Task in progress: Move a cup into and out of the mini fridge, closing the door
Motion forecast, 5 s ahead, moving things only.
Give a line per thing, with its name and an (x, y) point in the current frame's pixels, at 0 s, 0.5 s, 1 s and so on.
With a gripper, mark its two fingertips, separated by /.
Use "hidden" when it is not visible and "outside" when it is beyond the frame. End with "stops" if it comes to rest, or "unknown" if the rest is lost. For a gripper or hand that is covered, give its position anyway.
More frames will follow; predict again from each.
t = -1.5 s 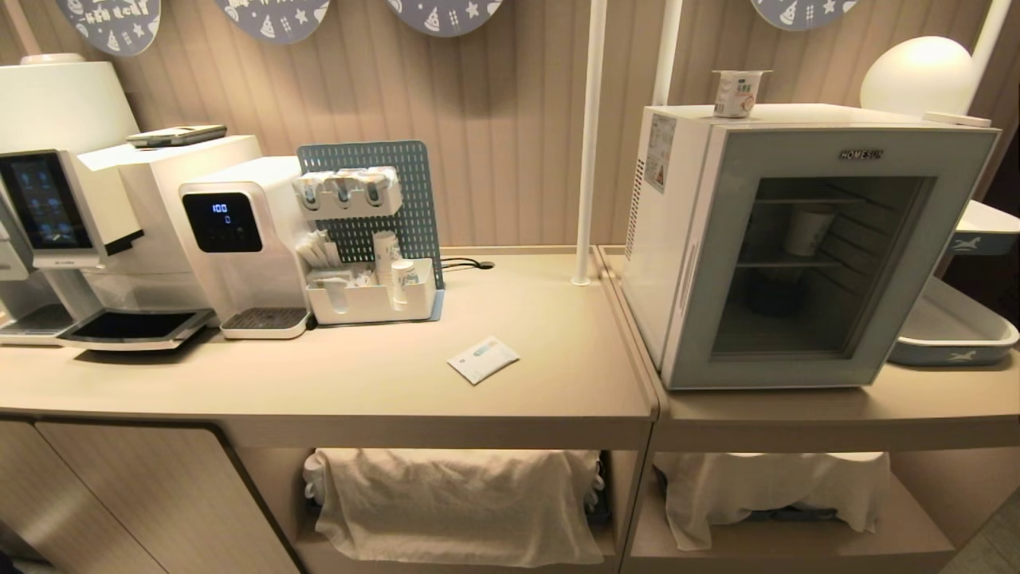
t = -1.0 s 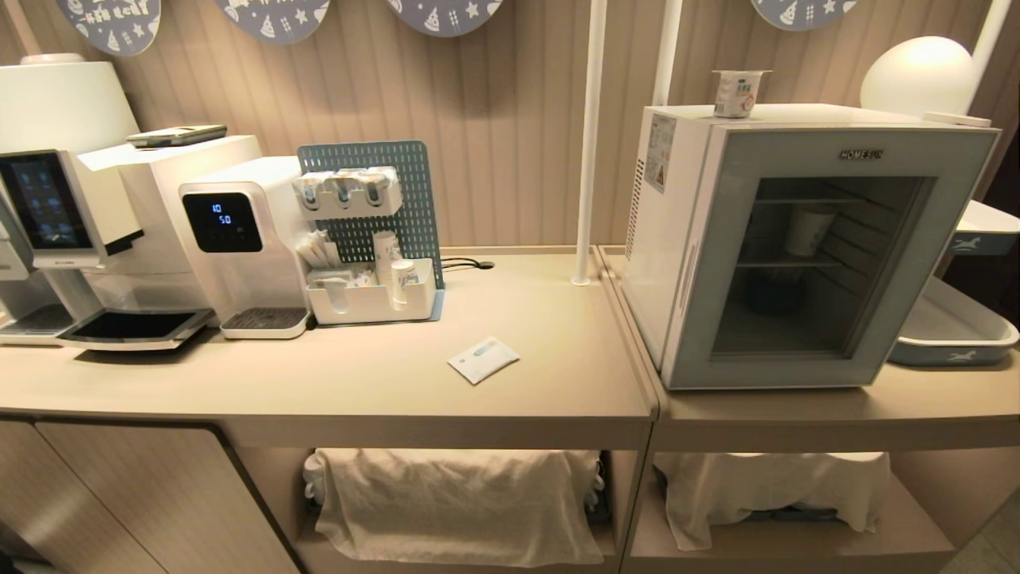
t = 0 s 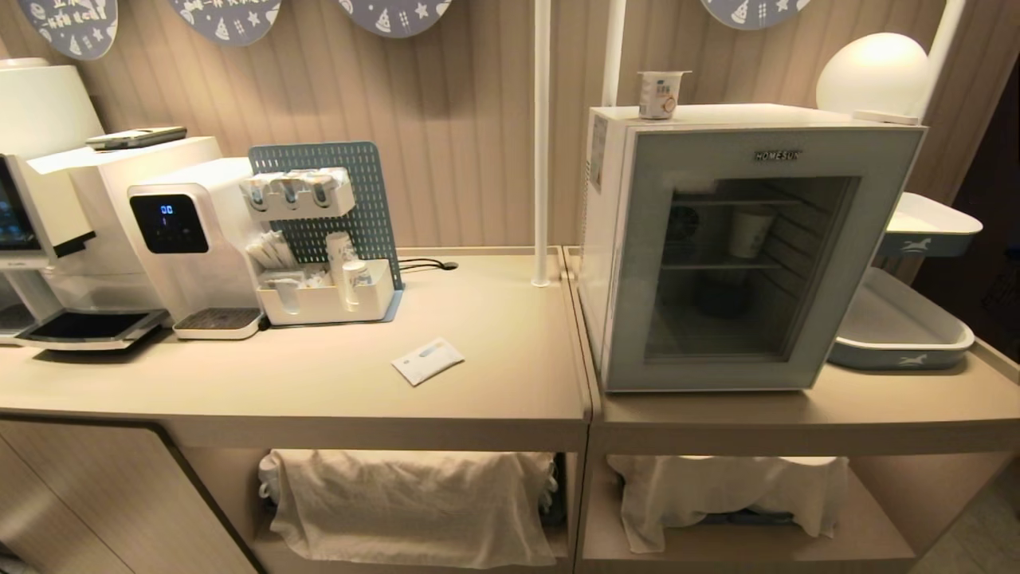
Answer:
small white yogurt cup: (660, 94) (592, 95) (524, 97) (477, 98) (461, 99) stops
mini fridge door with glass window: (746, 257) (681, 258) (616, 259) (569, 260) (565, 277) (569, 287) stops
robot's left gripper: outside outside outside outside outside outside outside (186, 226)/(188, 225) (307, 306)/(302, 308) (362, 324)/(362, 341) (382, 315)/(389, 342)

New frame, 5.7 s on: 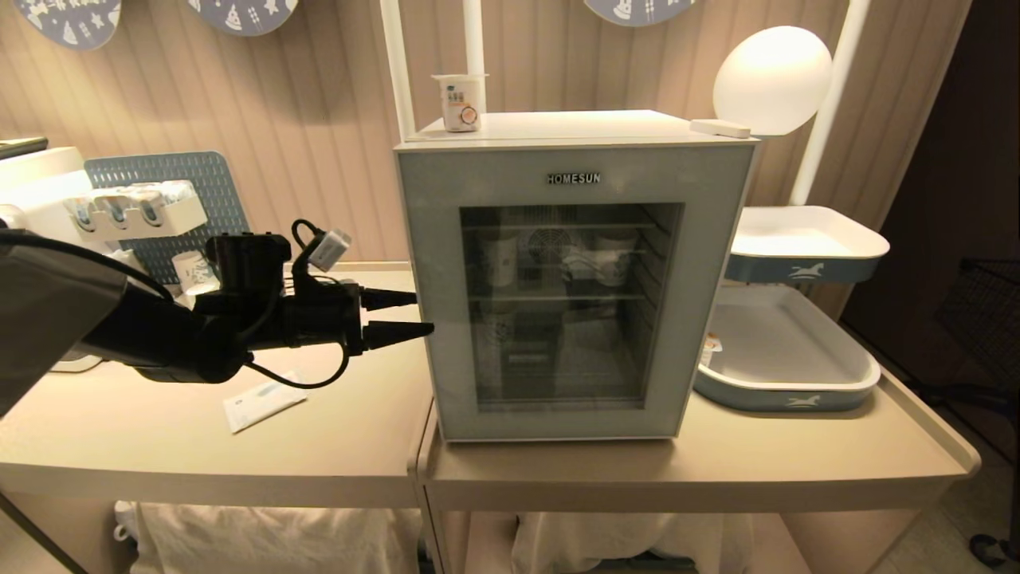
mini fridge door with glass window: (569, 287) (569, 287) (569, 287) (571, 290) (570, 296) (568, 306) (568, 318) (569, 327) (569, 327) (575, 337) (663, 360)
robot's left gripper: (419, 296)/(432, 326) (419, 308)/(431, 338) (422, 310)/(433, 342) (434, 315)/(445, 348) (428, 321)/(437, 358) (417, 336)/(423, 388) (369, 343)/(378, 400) (361, 337)/(378, 355) (446, 348)/(447, 349) (479, 367)/(480, 368) (559, 412)/(560, 415)

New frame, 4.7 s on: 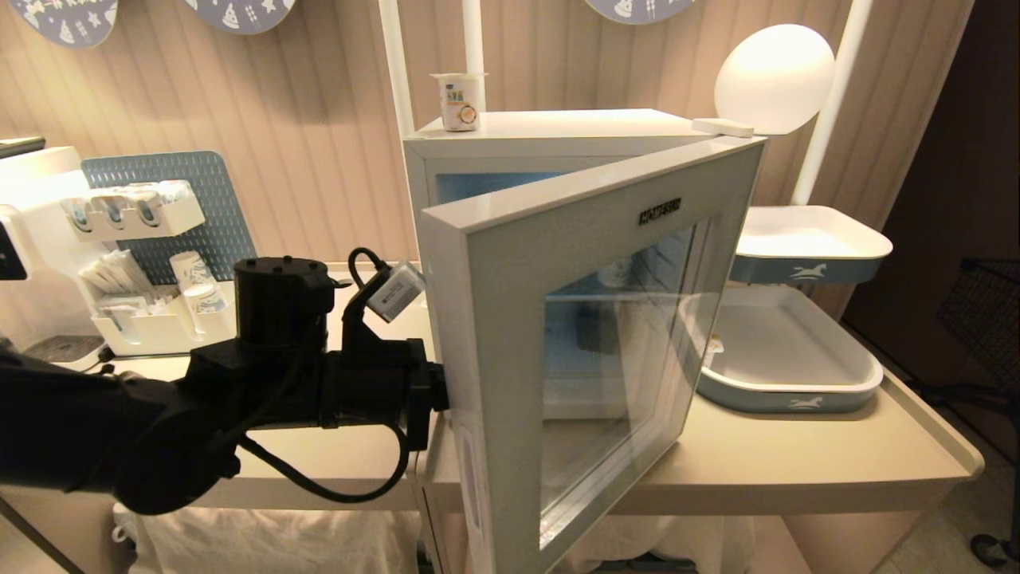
mini fridge door with glass window: (580, 348) (736, 370) (857, 384) (872, 375) (875, 375) (873, 375) (864, 368) (851, 355) (837, 343) (795, 326) (782, 321)
robot's left gripper: (509, 379)/(510, 381) (618, 472)/(620, 476) (592, 450)/(594, 453) (352, 294)/(355, 294) outside outside outside outside stops

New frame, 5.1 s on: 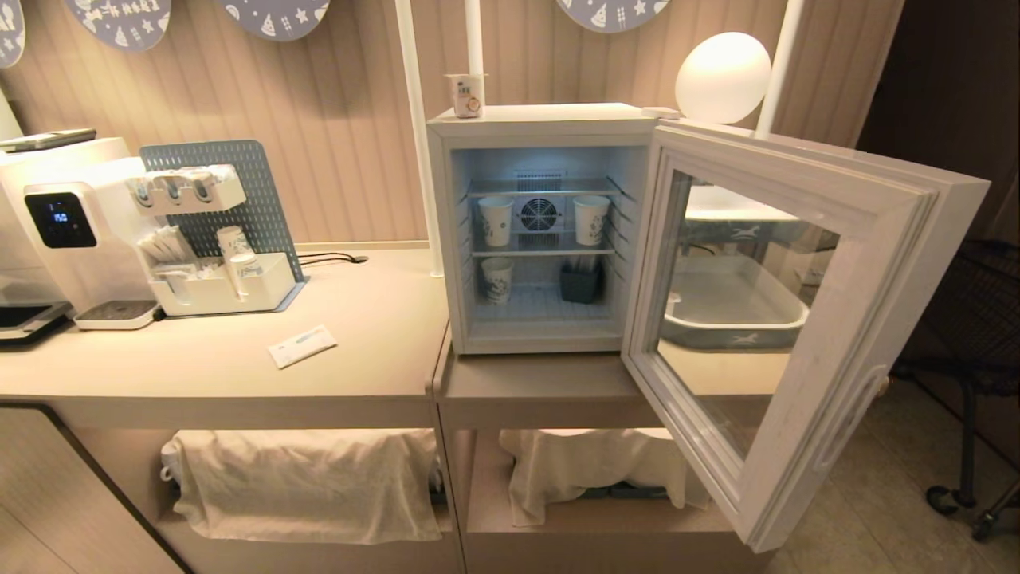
small white yogurt cup: (467, 94) (527, 92) (586, 92) (606, 93) (608, 96) (629, 96) (644, 99) stops
mini fridge door with glass window: (781, 320) (858, 315) (899, 311) (910, 310) (916, 316) (938, 341) (955, 365) stops

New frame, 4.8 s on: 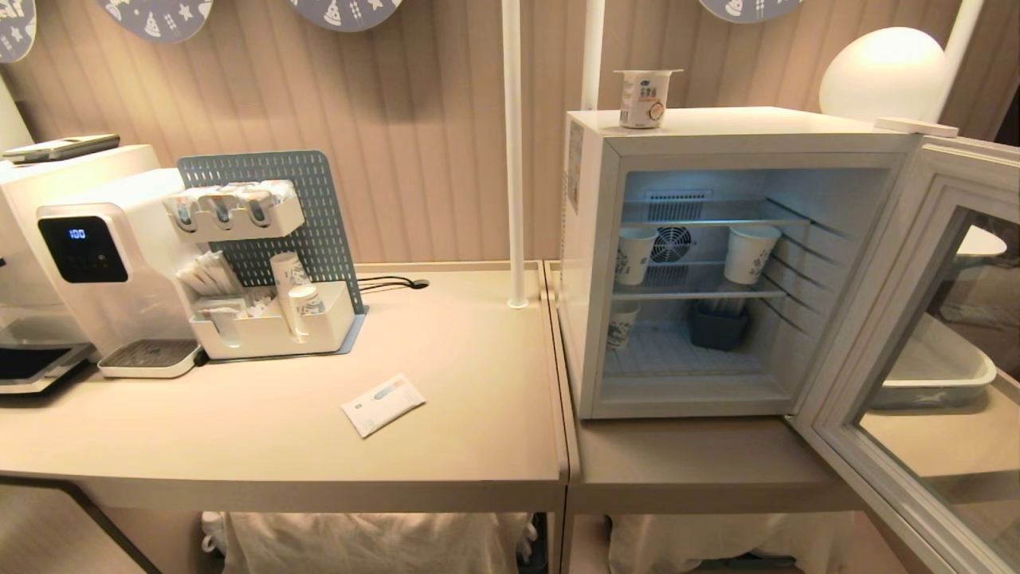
small white yogurt cup: (644, 99) (656, 100) (668, 104) stops
mini fridge door with glass window: (955, 365) (965, 379) (975, 392) stops
robot's right gripper: outside outside outside outside outside (958, 108)/(959, 108) (771, 30)/(800, 32) (673, 75)/(717, 74) (649, 91)/(699, 89) (632, 96)/(683, 92) (649, 97)/(665, 96)

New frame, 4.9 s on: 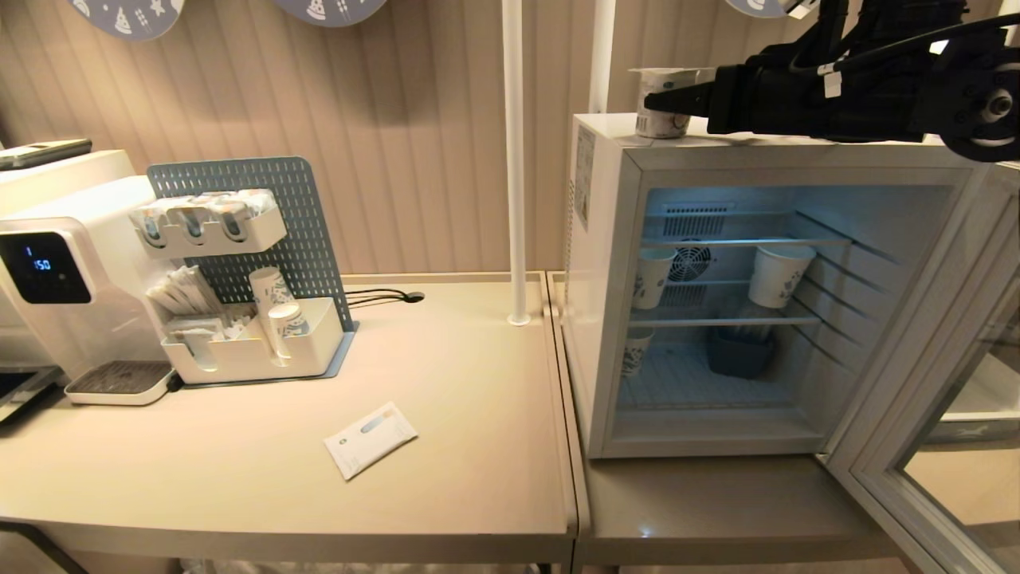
small white yogurt cup: (665, 102) (678, 95) (763, 54) hidden hidden hidden hidden hidden hidden hidden hidden
robot's right gripper: (643, 97)/(670, 95) (661, 92)/(675, 91) (747, 50)/(763, 51) (1000, 5)/outside outside outside outside outside outside outside outside

